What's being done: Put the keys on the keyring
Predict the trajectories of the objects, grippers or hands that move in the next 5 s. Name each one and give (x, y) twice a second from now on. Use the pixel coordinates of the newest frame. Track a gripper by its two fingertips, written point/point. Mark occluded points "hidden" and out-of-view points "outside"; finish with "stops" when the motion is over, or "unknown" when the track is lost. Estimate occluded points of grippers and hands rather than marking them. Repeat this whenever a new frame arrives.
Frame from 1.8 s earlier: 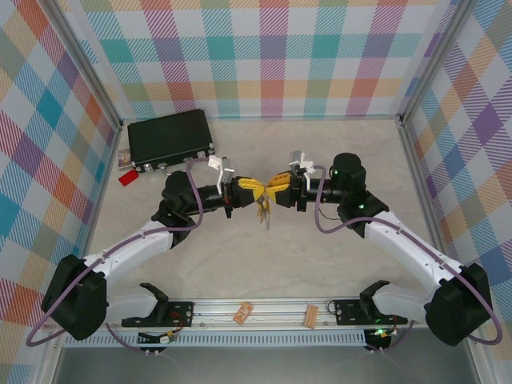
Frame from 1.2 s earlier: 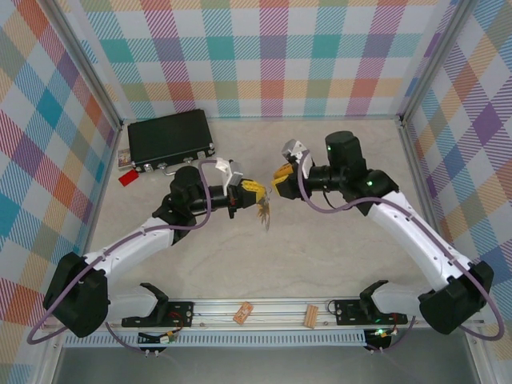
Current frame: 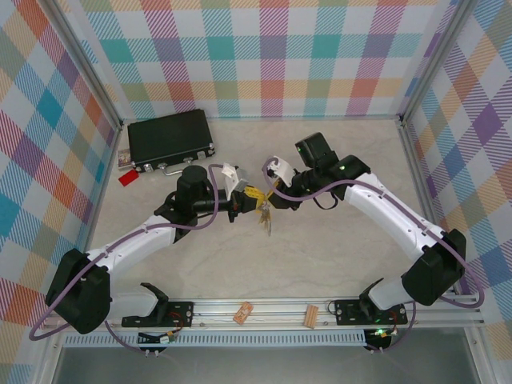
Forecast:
keyring with metal plate and yellow keys: (266, 216) (265, 215) (264, 214) (267, 208) (271, 202) (268, 199) (267, 202) (268, 204) (276, 204) stops
robot's left gripper: (263, 196)/(263, 196) (264, 197)/(264, 197) (261, 190)/(263, 195) (256, 187)/(259, 194) (257, 186)/(261, 196) (263, 188)/(269, 201) (263, 188)/(267, 194) (266, 192)/(266, 192) (269, 196)/(269, 196) (267, 193)/(270, 199) (259, 179)/(265, 188)
robot's right gripper: (267, 201)/(269, 197) (267, 200)/(267, 200) (268, 200)/(268, 200) (272, 191)/(272, 191) (273, 181)/(273, 181) (271, 180)/(271, 180) (270, 182)/(270, 182) (270, 184)/(270, 184) (272, 184)/(272, 184) (274, 182)/(274, 182) (276, 180)/(276, 180)

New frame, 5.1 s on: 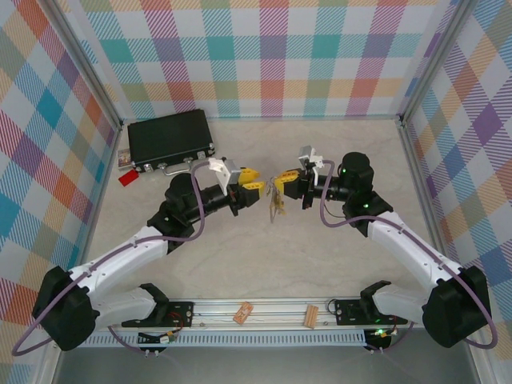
keyring with metal plate and yellow keys: (275, 201) (270, 206) (271, 206) (271, 206) (270, 208) (268, 211) (268, 215) stops
robot's left gripper: (258, 174)/(264, 183) (262, 174)/(265, 180) (267, 180)/(268, 184) (270, 183)/(270, 183) (269, 185)/(269, 185) (267, 190)/(267, 190) (265, 197)/(265, 197) stops
robot's right gripper: (276, 181)/(276, 181) (272, 186)/(272, 186) (272, 186)/(272, 186) (272, 186)/(272, 186) (274, 185)/(275, 180) (276, 185)/(279, 178) (270, 201)/(272, 194) (270, 203)/(271, 198) stops

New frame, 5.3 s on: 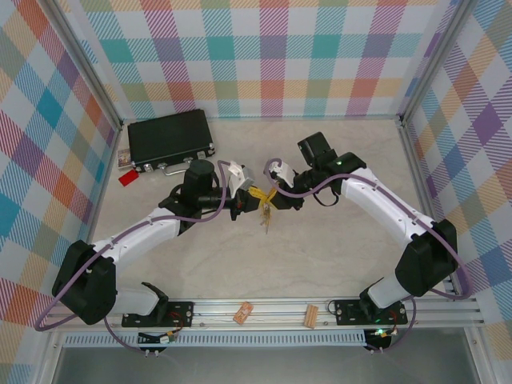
keyring with metal plate and yellow keys: (266, 215) (266, 219) (267, 215) (267, 198) (266, 202) (273, 199) (268, 196) (264, 198) stops
robot's left gripper: (266, 197)/(266, 197) (266, 197)/(266, 197) (259, 182)/(263, 191) (255, 179)/(260, 189) (260, 181)/(266, 193) (266, 186)/(272, 198) (264, 185)/(269, 195) (258, 182)/(265, 193) (254, 184)/(262, 196) (252, 187)/(260, 199) (256, 185)/(263, 196)
robot's right gripper: (268, 203)/(269, 200) (269, 202)/(269, 202) (269, 199)/(269, 199) (269, 181)/(270, 180) (268, 180)/(268, 180) (268, 180)/(268, 180) (267, 180)/(267, 180) (267, 179)/(267, 179) stops

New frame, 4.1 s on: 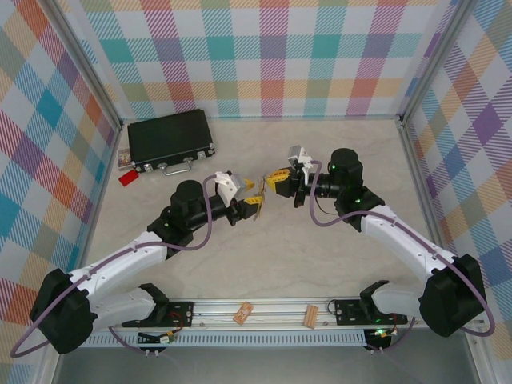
keyring with metal plate and yellow keys: (260, 199) (263, 199) (265, 199) (268, 200) (273, 203) (273, 203) (277, 201) (277, 201) (278, 199) (274, 197) (270, 194)
robot's left gripper: (253, 185)/(261, 197) (251, 186)/(260, 199) (257, 185)/(264, 196) (260, 182)/(267, 193) (266, 183)/(269, 189) (268, 187)/(268, 187) (274, 189)/(274, 190) (268, 184)/(274, 194) (263, 175)/(271, 187) (256, 172)/(264, 182) (258, 166)/(262, 171)
robot's right gripper: (268, 180)/(268, 180) (272, 178)/(272, 178) (271, 180)/(271, 180) (271, 181)/(271, 181) (270, 183)/(271, 183) (272, 182)/(272, 182) (274, 181)/(274, 181) (276, 178)/(276, 178) (278, 178)/(278, 178) (280, 177)/(280, 177) (272, 176)/(272, 176)

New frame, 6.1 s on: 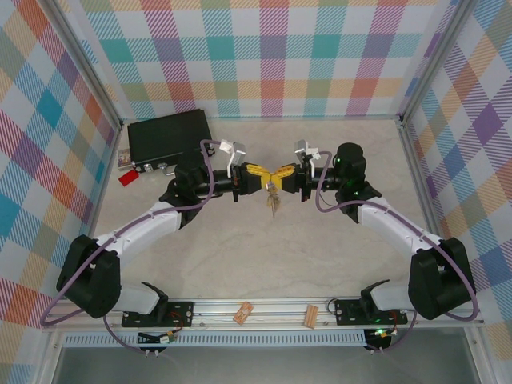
keyring with metal plate and yellow keys: (273, 197) (271, 198) (267, 204) (270, 209) (271, 206) (271, 208) (269, 209) (265, 210) (270, 206) (270, 197) (274, 189)
robot's left gripper: (269, 174)/(269, 175) (269, 175)/(269, 175) (267, 183)/(267, 183) (265, 188)/(265, 188) (265, 189)/(265, 189) (264, 191)/(264, 191) (265, 191)/(265, 191) (265, 190)/(265, 191) (254, 174)/(259, 183) (256, 173)/(261, 182) (263, 178)/(270, 190)
robot's right gripper: (272, 178)/(272, 178) (272, 180)/(272, 176) (279, 180)/(281, 173) (273, 187)/(276, 179) (269, 196)/(270, 191) (269, 194)/(270, 191) (269, 193)/(269, 191) (269, 192)/(269, 192) (276, 186)/(276, 186) (278, 171)/(278, 171) (279, 168)/(279, 168)

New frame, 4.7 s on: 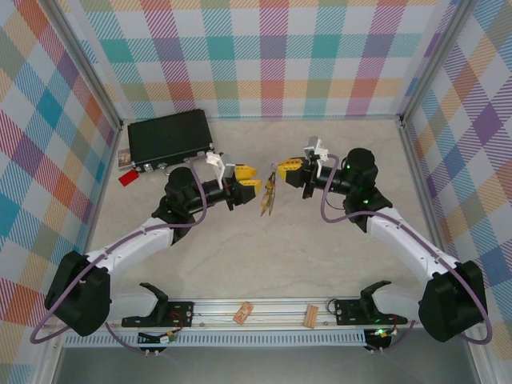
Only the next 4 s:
keyring with metal plate and yellow keys: (270, 193) (277, 187) (278, 190) (277, 192) (275, 194) (274, 199) (273, 200) (283, 194) (301, 184)
robot's left gripper: (256, 172)/(261, 181) (265, 179)/(273, 191) (270, 174)/(277, 184) (274, 177)/(275, 179) (270, 178)/(271, 178) (268, 180)/(268, 180) (268, 181)/(268, 181) (273, 177)/(273, 177) (296, 169)/(296, 170)
robot's right gripper: (278, 168)/(278, 168) (279, 168)/(279, 168) (279, 172)/(279, 172) (279, 175)/(279, 175) (280, 175)/(280, 175) (280, 177)/(280, 177) (280, 180)/(281, 177) (289, 187)/(304, 174) (318, 189)/(344, 185)

